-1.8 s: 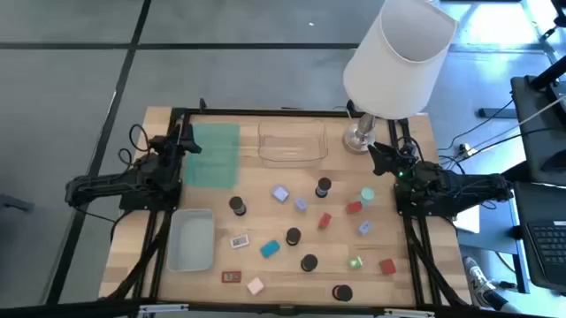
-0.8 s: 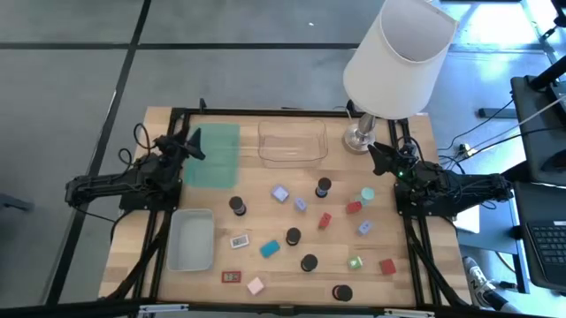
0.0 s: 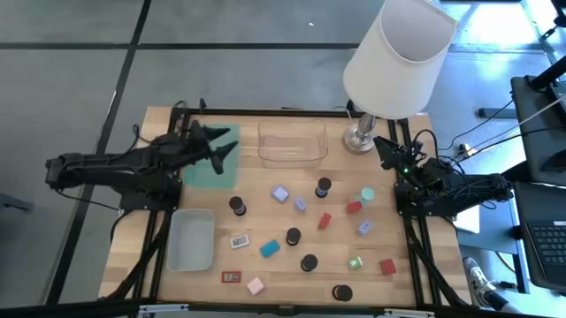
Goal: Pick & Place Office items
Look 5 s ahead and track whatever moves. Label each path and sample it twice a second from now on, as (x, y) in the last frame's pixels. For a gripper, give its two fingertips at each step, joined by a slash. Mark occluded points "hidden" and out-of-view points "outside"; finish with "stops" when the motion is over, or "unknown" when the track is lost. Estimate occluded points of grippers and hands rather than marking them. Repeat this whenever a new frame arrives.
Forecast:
black-capped hourglass with pale sand: (238, 206) (238, 206) (238, 206) (238, 206) (238, 206) (238, 206) (238, 206) (239, 206) (239, 181) hidden (206, 139)
robot's left gripper: (232, 131)/(239, 142) (243, 168)/(244, 181) (240, 199)/(237, 213) (235, 194)/(229, 208) (237, 193)/(229, 207) (238, 195)/(231, 208) (240, 197)/(233, 210) (243, 199)/(236, 211) (243, 182)/(241, 194) (213, 123)/(222, 131) (197, 133)/(208, 136)
robot's right gripper: (375, 138)/(378, 137) (372, 141)/(374, 139) (368, 145)/(372, 143) stops

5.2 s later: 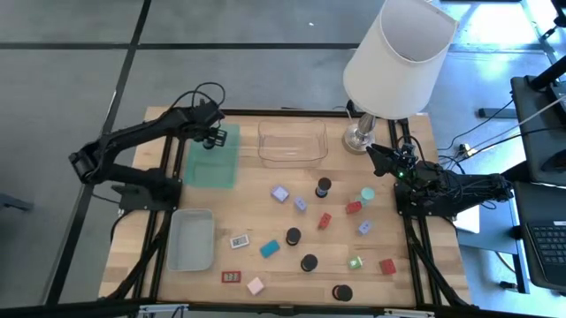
robot's left gripper: (200, 132)/(211, 136) (201, 129)/(212, 132) (203, 132)/(214, 134) (204, 129)/(217, 133) (210, 113)/(222, 119) (221, 100)/(233, 107) stops
robot's right gripper: (368, 146)/(372, 144) (366, 148)/(371, 146) (366, 148)/(371, 145) (366, 148)/(371, 145) (366, 149)/(368, 146) (355, 150)/(359, 143) (328, 160)/(337, 146) (319, 184)/(325, 166) (317, 192)/(322, 175) (316, 193)/(323, 177) (319, 190)/(322, 181)

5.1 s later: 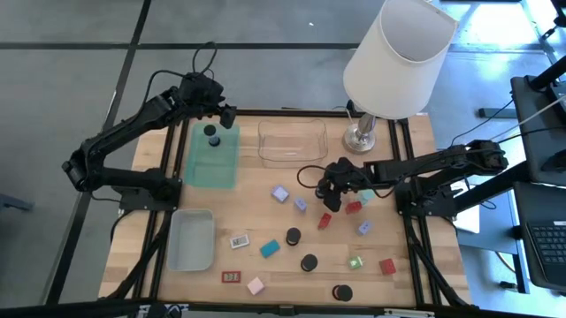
black-capped hourglass with blue sand: (323, 187) (315, 148) (309, 102) (303, 103) (300, 101) (297, 102) stops
robot's left gripper: (225, 99)/(236, 108) (248, 93)/(254, 108) (262, 82)/(269, 102) (274, 98)/(279, 119) (278, 99)/(284, 120) (280, 95)/(288, 117) (283, 94)/(292, 116) (285, 101)/(290, 115) (287, 107)/(288, 110) (282, 102)/(287, 114) (280, 98)/(290, 119)
robot's right gripper: (319, 190)/(322, 181) (314, 143)/(319, 135) (319, 96)/(324, 90) (315, 97)/(318, 91) (311, 96)/(313, 90) (309, 96)/(311, 90) stops

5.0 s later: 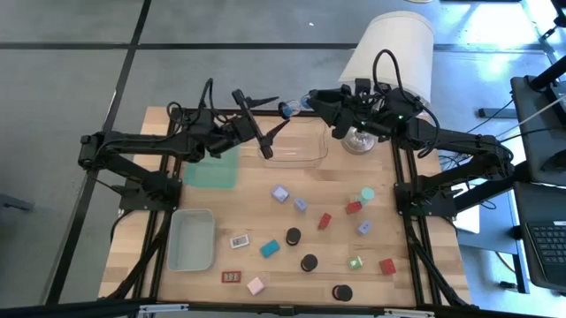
black-capped hourglass with blue sand: (296, 105) (296, 105) (295, 106) (295, 107) (295, 107) (291, 97) (259, 109) (230, 149) hidden (205, 152) (203, 150)
robot's left gripper: (280, 98)/(290, 119) (284, 98)/(294, 119) (284, 99)/(295, 119) (286, 101)/(294, 118) (286, 101)/(293, 117) (278, 94)/(288, 108) (244, 111)/(254, 121) (206, 153)/(217, 159) (199, 153)/(209, 159) (193, 149)/(203, 155) (191, 146)/(202, 153)
robot's right gripper: (307, 98)/(309, 92) (308, 98)/(309, 92) (307, 100)/(309, 93) (307, 101)/(308, 94) (307, 103)/(308, 95) (307, 109)/(309, 97) (305, 118)/(310, 105) stops

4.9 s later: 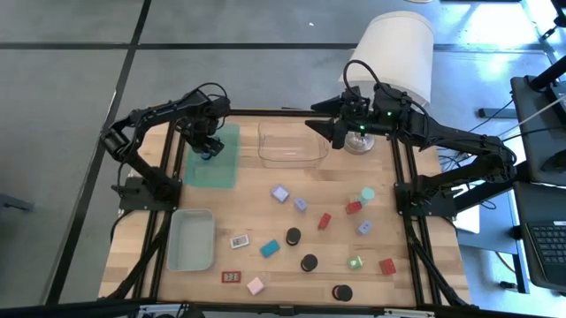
robot's left gripper: (192, 147)/(202, 154) (186, 148)/(197, 156) (190, 147)/(202, 154) (206, 133)/(217, 139) (257, 121)/(261, 134) (265, 128)/(266, 145) (281, 158)/(277, 173) (280, 187)/(273, 200) (285, 193)/(277, 205) (285, 190)/(278, 202) (279, 189)/(277, 200)
robot's right gripper: (305, 121)/(311, 107) (306, 119)/(312, 105) (306, 119)/(312, 105) (306, 119)/(312, 105) (305, 123)/(311, 105) (308, 119)/(318, 98) (324, 119)/(340, 100) (326, 138)/(342, 116) (327, 149)/(341, 127) stops

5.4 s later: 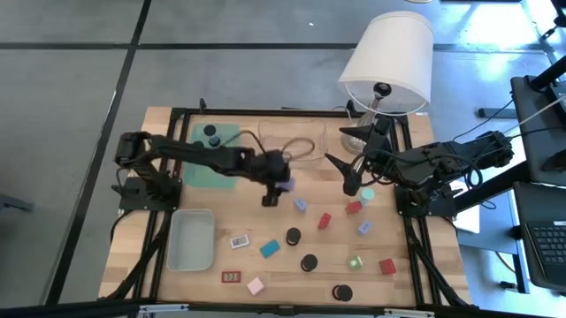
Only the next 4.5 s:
large lavender cube: (286, 184) (286, 170) (286, 155) (286, 141) (284, 143) stops
robot's left gripper: (290, 177)/(289, 190) (297, 126)/(303, 136) (284, 136)/(291, 144) (283, 136)/(290, 144) (279, 139)/(286, 148) (280, 140)/(287, 148) (278, 137)/(288, 148) (302, 154)/(299, 172) (313, 193)/(302, 209) (309, 199)/(301, 213)
robot's right gripper: (326, 153)/(340, 130) (326, 153)/(340, 130) (326, 153)/(340, 130) (327, 153)/(340, 130) (326, 153)/(340, 130) (326, 156)/(338, 133) (326, 156)/(338, 133) (326, 157)/(338, 134) (323, 172)/(331, 146) (325, 178)/(331, 153)

